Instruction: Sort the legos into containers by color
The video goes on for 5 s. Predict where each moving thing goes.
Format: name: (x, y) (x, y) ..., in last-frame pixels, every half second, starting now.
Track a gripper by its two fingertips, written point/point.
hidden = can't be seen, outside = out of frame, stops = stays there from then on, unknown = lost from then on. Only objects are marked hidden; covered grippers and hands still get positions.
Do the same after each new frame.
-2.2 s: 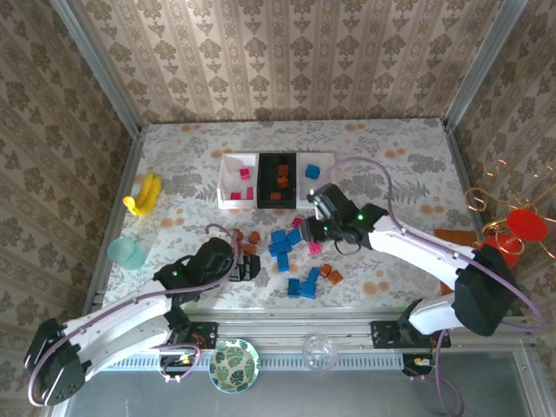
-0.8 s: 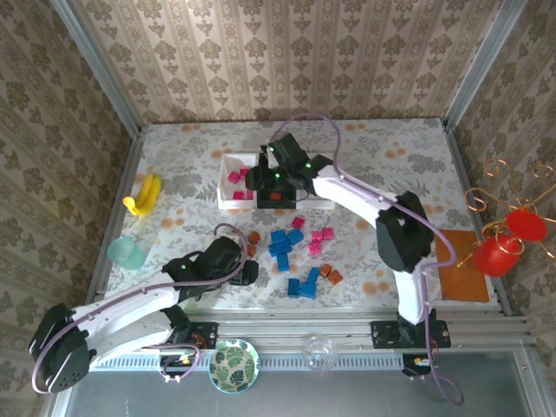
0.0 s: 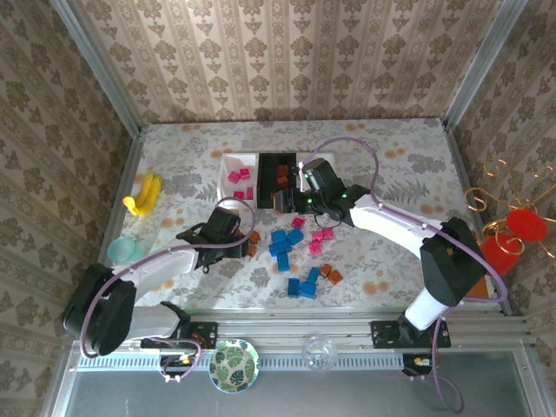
robot's left gripper: (225, 243)/(242, 244) (234, 240)/(243, 241) (231, 249)/(238, 249) (249, 217)/(256, 218) (279, 171)/(285, 171) (268, 168)/(296, 170) (263, 226)/(291, 235) (244, 247)/(272, 254) (240, 249)/(268, 255) (230, 252)/(260, 256) (203, 251)/(235, 252)
robot's right gripper: (278, 202)/(295, 201) (283, 199)/(301, 199) (286, 199)/(304, 199) (300, 206)/(318, 207) (313, 212)/(331, 213) (317, 223)/(336, 225) (308, 251)/(326, 249) (310, 264)/(328, 259) (305, 251)/(324, 246) (310, 250)/(319, 248) (270, 212)/(278, 210)

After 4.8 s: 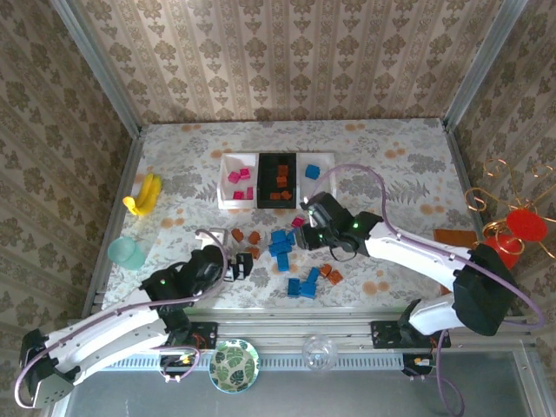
orange lego brick: (253, 253) (253, 253) (253, 253) hidden hidden hidden hidden hidden (282, 187) stops
robot's left gripper: (216, 251)/(247, 254) (195, 253)/(228, 252) (200, 258)/(232, 258) (222, 254)/(247, 255) (243, 247)/(261, 251) (253, 246)/(262, 248) (274, 184)/(283, 185) (279, 172)/(290, 174) (274, 174)/(300, 177) (257, 209)/(285, 214) (246, 217)/(274, 221)
robot's right gripper: (300, 237)/(308, 235) (237, 190)/(245, 188) (225, 166)/(241, 168) (249, 187)/(266, 188) (289, 203)/(307, 205) (298, 201)/(316, 203) (307, 217)/(325, 220) (323, 234)/(341, 237) (321, 258)/(338, 258) (304, 289)/(322, 281) (304, 296)/(321, 283)

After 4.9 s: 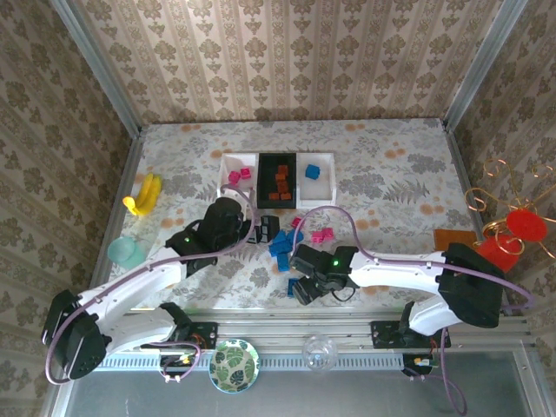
blue lego brick: (294, 287) (293, 286) (291, 285) (291, 284) (291, 284) hidden hidden hidden hidden hidden (312, 193)
robot's left gripper: (247, 216)/(275, 220) (243, 220)/(272, 224) (236, 223)/(265, 226) (233, 230)/(263, 233) (247, 244)/(276, 251) (274, 264)/(298, 277) (282, 279)/(296, 289) (282, 276)/(290, 282) (287, 211)/(295, 213) (312, 172)/(320, 173) (312, 167)/(333, 170)
robot's right gripper: (303, 294)/(320, 282) (304, 295)/(317, 284) (302, 273)/(312, 267) (304, 187)/(316, 187) (301, 176)/(317, 179) (308, 181)/(326, 185) (317, 188)/(336, 192) (320, 192)/(339, 196) (331, 208)/(350, 213) (341, 223)/(360, 228) (336, 234)/(356, 238)

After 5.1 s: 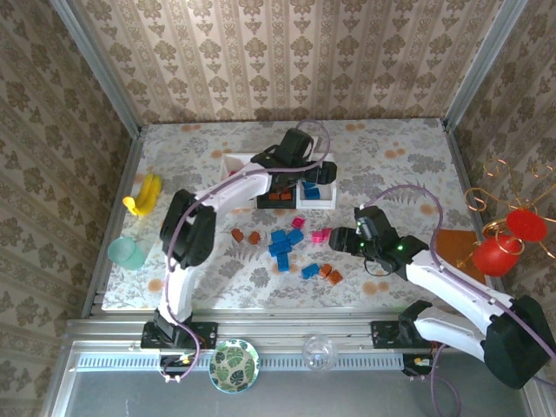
blue lego brick: (310, 271) (310, 271) (310, 271) hidden hidden hidden (308, 187) stops
robot's left gripper: (308, 169)/(332, 172) (272, 195)/(299, 200) (236, 215)/(266, 220) (232, 221)/(263, 225) (232, 227)/(262, 230) (240, 236)/(269, 242) (258, 250)/(285, 260) (304, 264)/(320, 279) (317, 267)/(329, 280) (318, 273)/(324, 280) (305, 248)/(310, 252)
robot's right gripper: (333, 238)/(353, 241) (301, 263)/(321, 256) (297, 270)/(318, 259) (300, 272)/(314, 265) (309, 230)/(323, 227) (308, 188)/(321, 189) (301, 175)/(320, 178) (317, 192)/(337, 195) (330, 197)/(351, 202) (335, 198)/(355, 203) (337, 199)/(358, 205)

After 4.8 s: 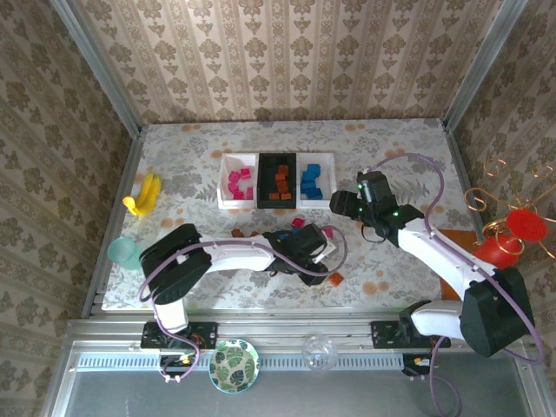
orange lego brick: (335, 279) (335, 279) (335, 279) hidden hidden hidden hidden hidden hidden (270, 178) (270, 178)
robot's left gripper: (318, 271)/(322, 275) (273, 206)/(279, 208) (277, 177)/(283, 178) (265, 169)/(291, 174) (260, 206)/(288, 215) (236, 223)/(266, 228) (219, 233)/(250, 236) (215, 241)/(246, 243) (215, 242)/(246, 244) (217, 242)/(247, 244) (226, 227)/(244, 225)
robot's right gripper: (336, 200)/(356, 205) (338, 201)/(358, 206) (340, 216)/(360, 221) (332, 250)/(353, 251) (325, 277)/(347, 271) (329, 280)/(340, 276) (292, 228)/(301, 225) (268, 182)/(277, 181) (262, 177)/(281, 176) (279, 204)/(299, 201) (301, 217)/(322, 214)

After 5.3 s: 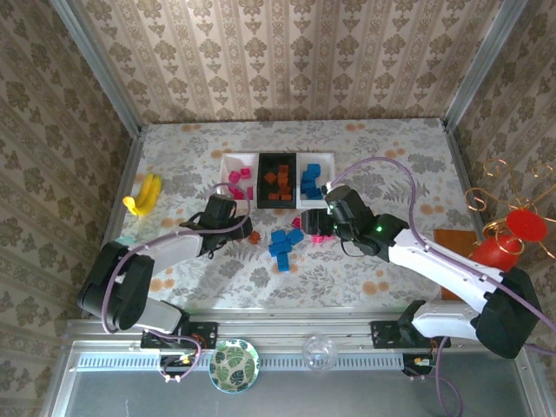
rounded orange lego: (254, 237) (254, 237) (254, 237) (254, 237) (254, 237) (254, 237) hidden hidden hidden hidden (274, 183)
robot's left gripper: (228, 227)/(246, 224) (233, 232)/(242, 230) (239, 229)/(245, 228) (269, 171)/(276, 171) (262, 169)/(285, 171) (242, 224)/(267, 227) (248, 239)/(260, 240) (253, 233)/(260, 234) (268, 180)/(275, 180) (263, 173)/(286, 174) (258, 204)/(287, 210)
robot's right gripper: (305, 217)/(327, 215) (310, 216)/(331, 214) (311, 216)/(333, 214) (318, 220)/(340, 219) (324, 222)/(346, 221) (322, 224)/(345, 223) (321, 223)/(344, 222) (322, 223)/(344, 222) (323, 224)/(345, 223) (324, 230)/(346, 230) (319, 240)/(340, 239)

